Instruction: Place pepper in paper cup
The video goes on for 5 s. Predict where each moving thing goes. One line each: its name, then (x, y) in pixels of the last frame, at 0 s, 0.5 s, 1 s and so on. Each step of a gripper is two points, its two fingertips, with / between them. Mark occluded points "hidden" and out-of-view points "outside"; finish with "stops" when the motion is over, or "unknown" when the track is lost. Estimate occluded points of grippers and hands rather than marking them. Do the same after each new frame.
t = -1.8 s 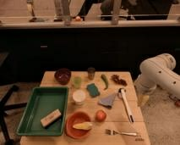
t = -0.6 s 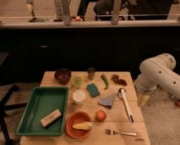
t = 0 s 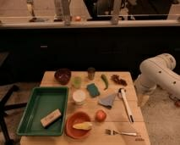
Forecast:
robot's right gripper: (139, 105)/(134, 85) (139, 105)/(134, 85) (139, 105)/(134, 85) (130, 101)/(131, 83) (120, 98)/(126, 81) (114, 95)/(122, 80) (109, 94)/(115, 78) (109, 94)/(115, 78) (106, 93)/(116, 81) (103, 93)/(114, 81) (103, 91)/(114, 81)

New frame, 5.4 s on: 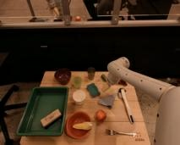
green chili pepper: (105, 81) (105, 81) (105, 81) (105, 81) (105, 81) (105, 81) (104, 82) (103, 82) (102, 81) (101, 80) (100, 81)
robot's right gripper: (103, 91)/(115, 82) (102, 89)/(115, 82) (102, 89)/(115, 82) (99, 88)/(112, 82) (99, 88)/(111, 81) (100, 88)/(110, 83) (103, 86)/(106, 84) (105, 85)/(105, 85) (104, 83)/(104, 83) (104, 81)/(105, 80) (103, 81)/(103, 80)

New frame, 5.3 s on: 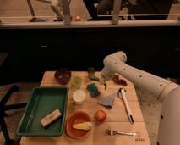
green chili pepper: (99, 81) (95, 83) (90, 86) (86, 88) (82, 93) (74, 96) (73, 94) (75, 94) (77, 95) stops
robot's right gripper: (102, 82)/(102, 81) (98, 85)/(99, 84) (94, 87)/(94, 86) (90, 88)/(91, 87) (85, 93)/(85, 92) (77, 95)/(77, 94) (76, 94)/(76, 93) (79, 94)/(79, 93) stops

